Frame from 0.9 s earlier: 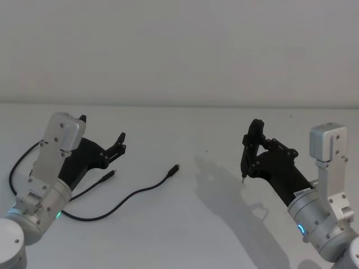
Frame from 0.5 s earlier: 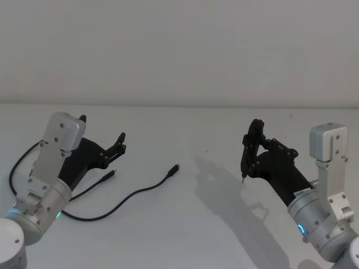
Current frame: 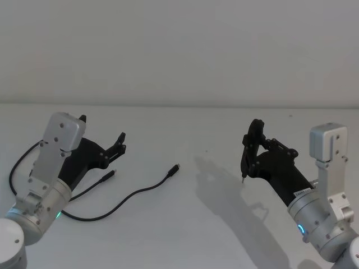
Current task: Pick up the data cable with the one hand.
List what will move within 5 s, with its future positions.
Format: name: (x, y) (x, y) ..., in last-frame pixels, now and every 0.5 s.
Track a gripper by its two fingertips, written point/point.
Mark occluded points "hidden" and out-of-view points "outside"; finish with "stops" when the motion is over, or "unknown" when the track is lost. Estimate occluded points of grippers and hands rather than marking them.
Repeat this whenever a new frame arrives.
robot's left gripper: (85, 116)/(122, 134) (85, 116)/(122, 134) (96, 116)/(132, 135) (117, 126)/(149, 150) (121, 153)/(149, 178) (125, 164)/(151, 189) (130, 170)/(155, 194) (129, 173)/(152, 197) (131, 175)/(151, 196) (136, 181)/(146, 190) (138, 185)/(140, 187)

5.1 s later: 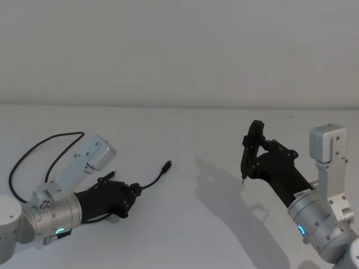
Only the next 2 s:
black data cable: (81, 178) (87, 176) (93, 175) (95, 174) (95, 173)
black pen-shaped test probe: (250, 150) (245, 148) (231, 142) (218, 134) (212, 129)
robot's left gripper: (138, 185)/(140, 187) (150, 183)/(151, 185) (158, 182)/(160, 184) (161, 181)/(162, 183) (162, 182)/(163, 184)
robot's right gripper: (246, 136)/(256, 133) (242, 136)/(252, 132) (225, 129)/(235, 126) (211, 120)/(220, 115) (205, 116)/(214, 111)

